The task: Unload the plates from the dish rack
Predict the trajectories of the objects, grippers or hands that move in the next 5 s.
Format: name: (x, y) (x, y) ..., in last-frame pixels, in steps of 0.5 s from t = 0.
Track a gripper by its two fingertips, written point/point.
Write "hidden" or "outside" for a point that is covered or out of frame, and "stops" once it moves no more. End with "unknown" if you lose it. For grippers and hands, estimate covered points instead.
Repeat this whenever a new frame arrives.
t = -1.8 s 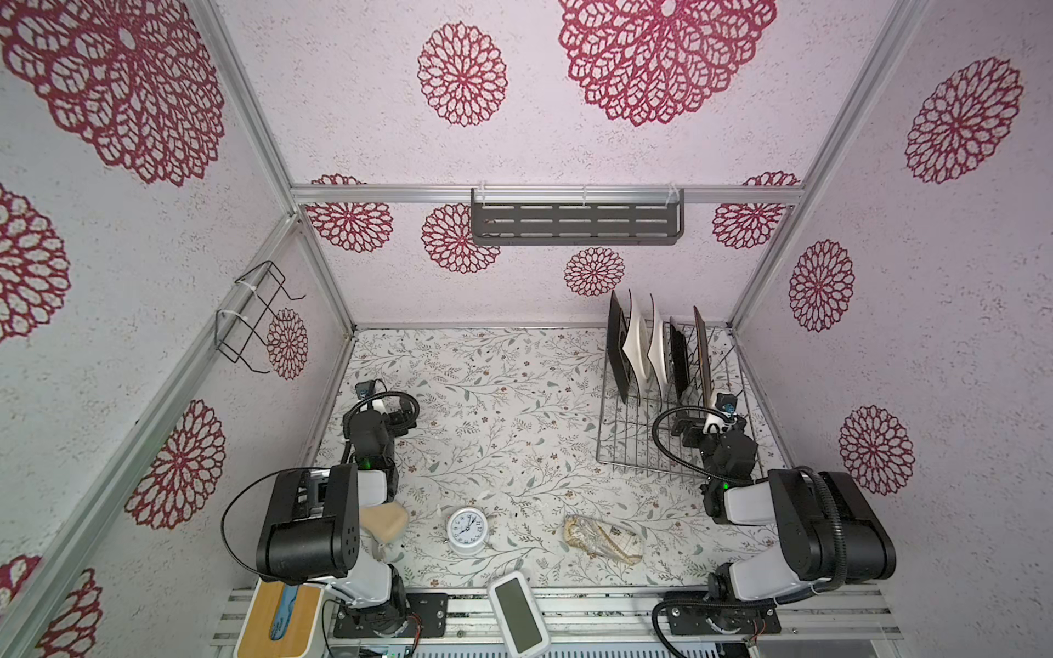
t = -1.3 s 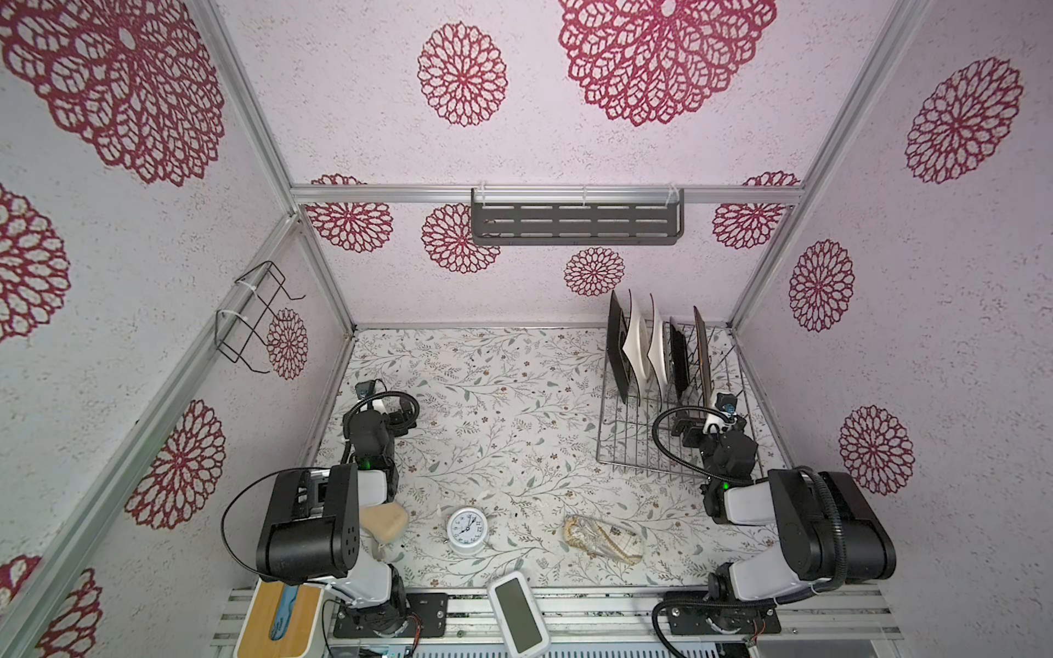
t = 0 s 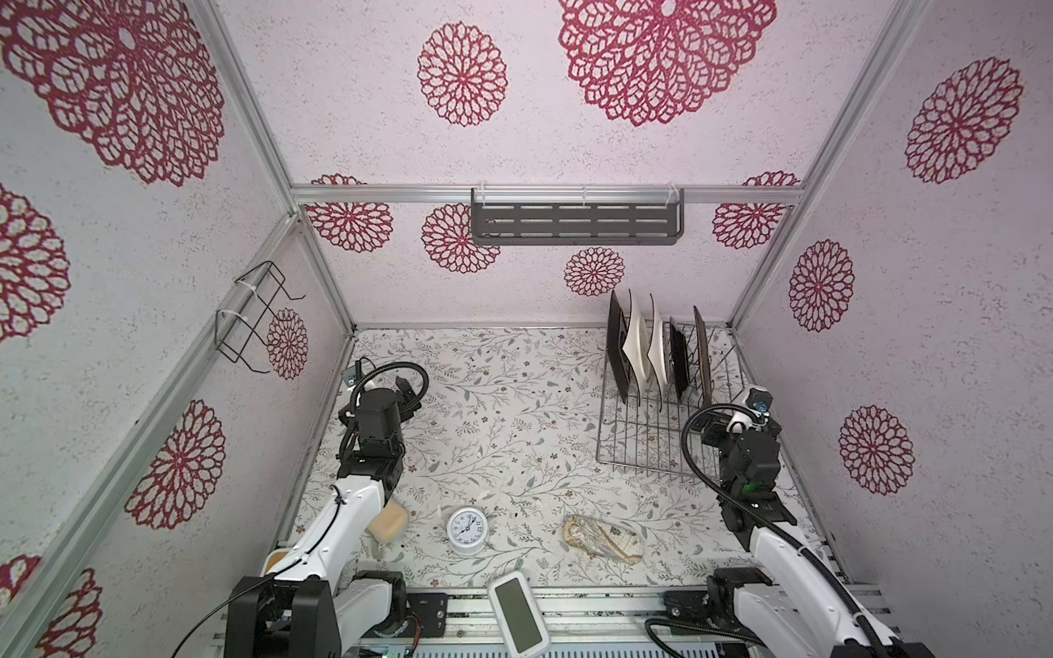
robot's left gripper: (358, 400)/(399, 379) (420, 405)/(460, 393) (430, 399)/(470, 388) stops
robot's right gripper: (705, 397)/(753, 409) (696, 373)/(747, 385) (656, 369)/(703, 374) (649, 372)/(681, 373) (647, 375)/(669, 376) (650, 370)/(666, 370) (658, 369)/(670, 369) stops

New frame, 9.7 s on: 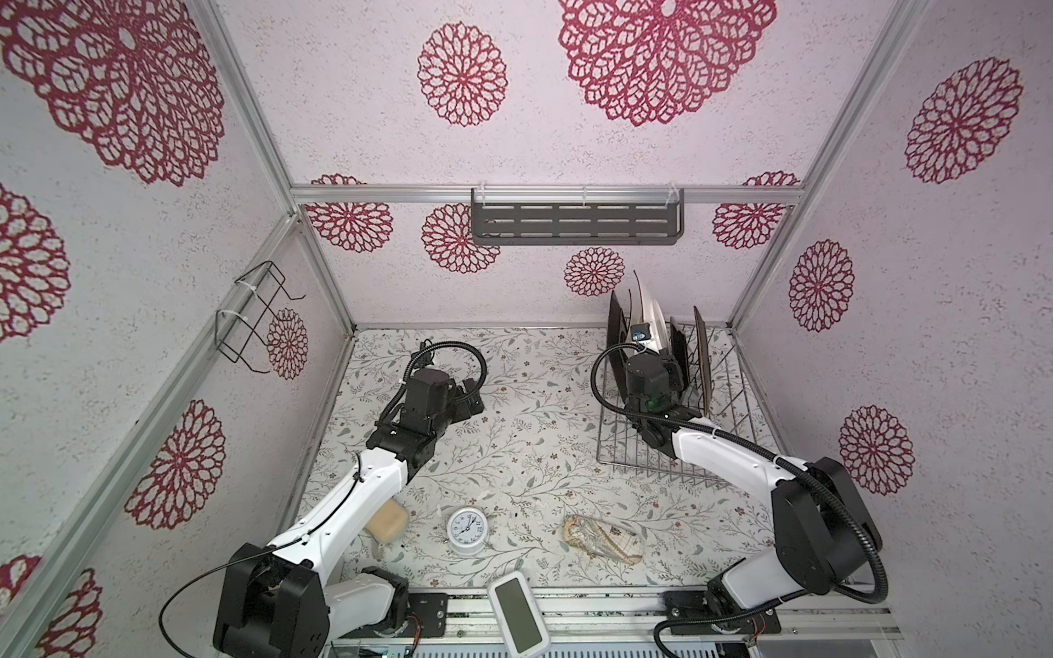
white square plate: (648, 327) (647, 321) (647, 313) (652, 303) (636, 313) (594, 337) (574, 357) (568, 359) (555, 357) (548, 359) (543, 360)
robot's left gripper: (438, 398)/(478, 385) (439, 397)/(479, 385) (445, 398)/(484, 386) (450, 395)/(490, 384) (461, 390)/(498, 377) (475, 387)/(508, 374) (488, 383)/(515, 368) (498, 388)/(520, 373) (505, 382)/(520, 369) (509, 372)/(516, 365) (510, 371)/(515, 366)
robot's right gripper: (659, 350)/(665, 350) (658, 345)/(664, 344) (656, 339)/(663, 339) (664, 334)/(671, 334) (655, 340)/(662, 341) (609, 362)/(614, 363) (589, 379)/(593, 381) (583, 381)/(585, 383) (574, 379)/(576, 382) (567, 381)/(568, 384) (565, 381)/(566, 383)

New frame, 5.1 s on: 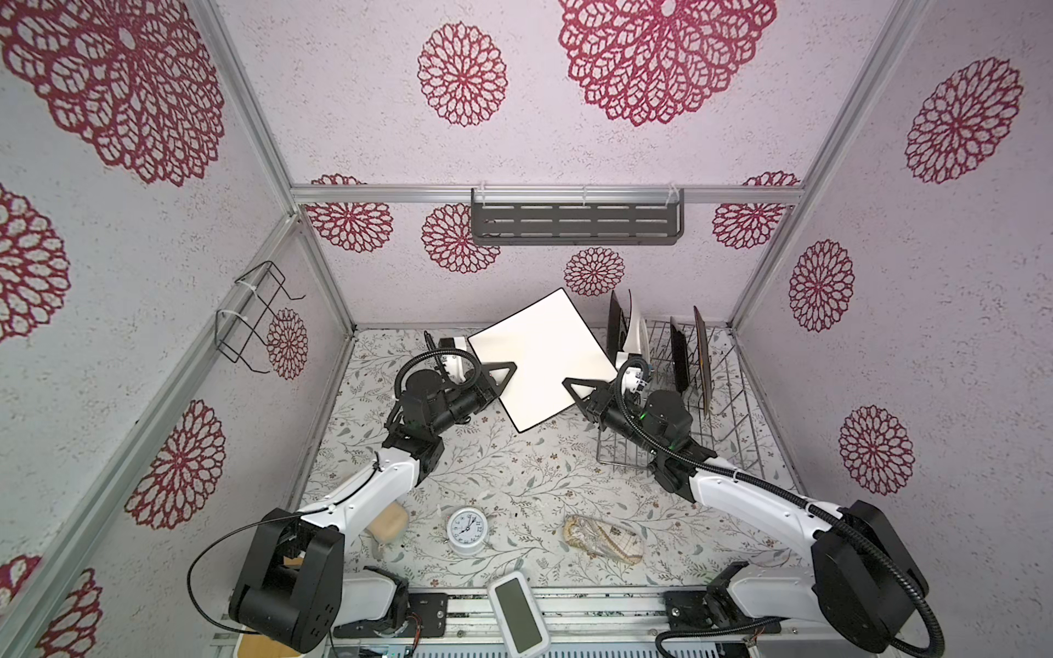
white square plate: (543, 360) (542, 359) (535, 356) (524, 351) (489, 347) (463, 357) (447, 363) (432, 371) (420, 383) (409, 391) (402, 395)
robot's left gripper: (511, 370)/(515, 366) (510, 366)/(512, 363) (503, 363)/(504, 360) (493, 358)/(494, 355) (463, 359)/(464, 355) (440, 372)/(441, 368) (427, 377)/(428, 373) (416, 389)/(416, 385) (406, 404)/(406, 399) (396, 411)/(396, 406) (387, 416)/(387, 411)
robot's right gripper: (565, 381)/(566, 383) (565, 379)/(566, 381) (569, 368)/(570, 379) (579, 356)/(580, 372) (583, 347)/(582, 364) (578, 353)/(579, 370) (566, 364)/(574, 379) (554, 374)/(566, 388) (551, 381)/(564, 394) stops

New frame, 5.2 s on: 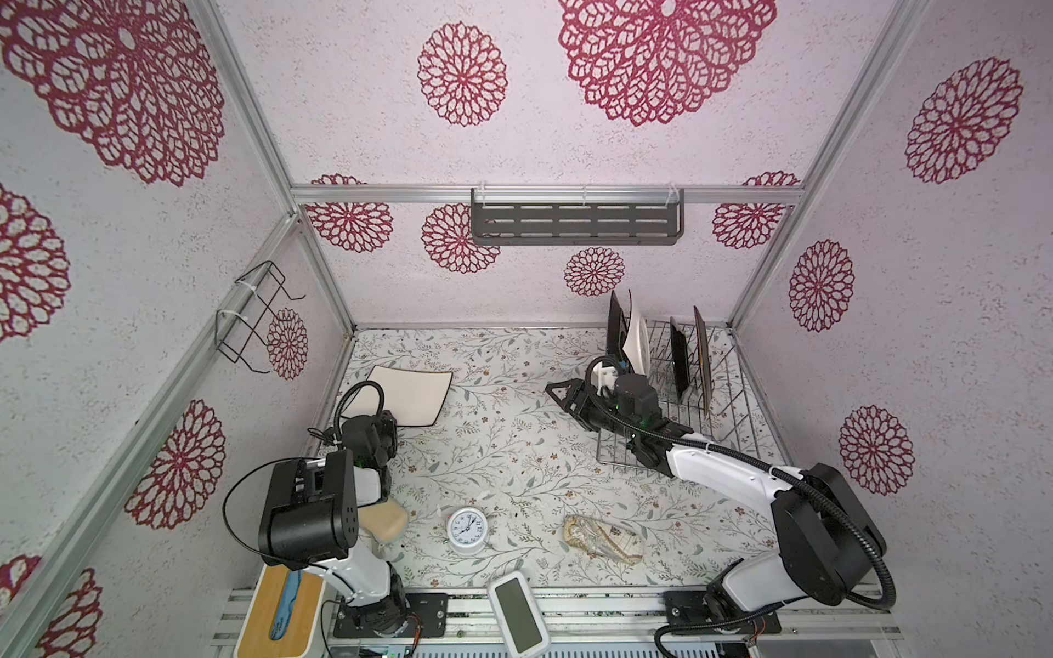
robot's left gripper: (387, 417)/(387, 412) (389, 421)/(389, 417) (389, 422)/(387, 407) (391, 433)/(390, 405) (393, 438)/(394, 402) (394, 439)/(398, 403) (393, 449)/(399, 411) (393, 446)/(402, 409) (411, 432)/(428, 398) (441, 415)/(461, 386) (453, 413)/(473, 385)
robot's right gripper: (546, 389)/(561, 402) (545, 386)/(560, 399) (545, 385)/(561, 399) (546, 384)/(561, 398) (545, 384)/(561, 398) (548, 381)/(564, 394) (555, 385)/(571, 397) (562, 387)/(582, 397) (589, 386)/(621, 392) (616, 392)/(652, 394) (622, 389)/(651, 388)

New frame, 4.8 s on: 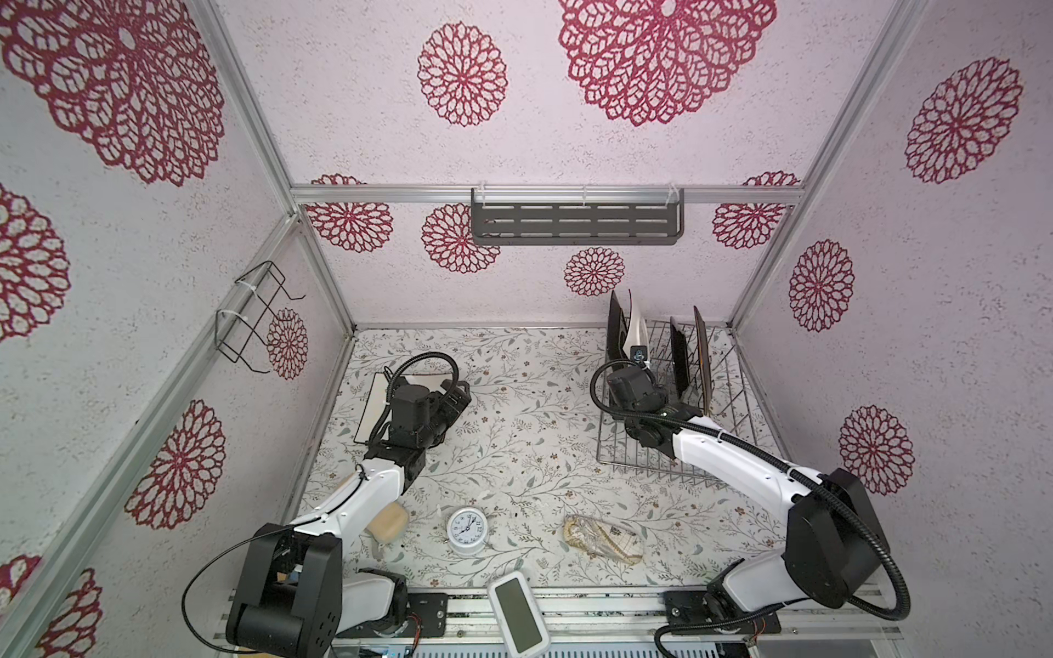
robot's right gripper: (620, 391)/(653, 391) (626, 387)/(653, 386) (632, 381)/(655, 380) (636, 375)/(655, 374) (638, 370)/(654, 370) stops

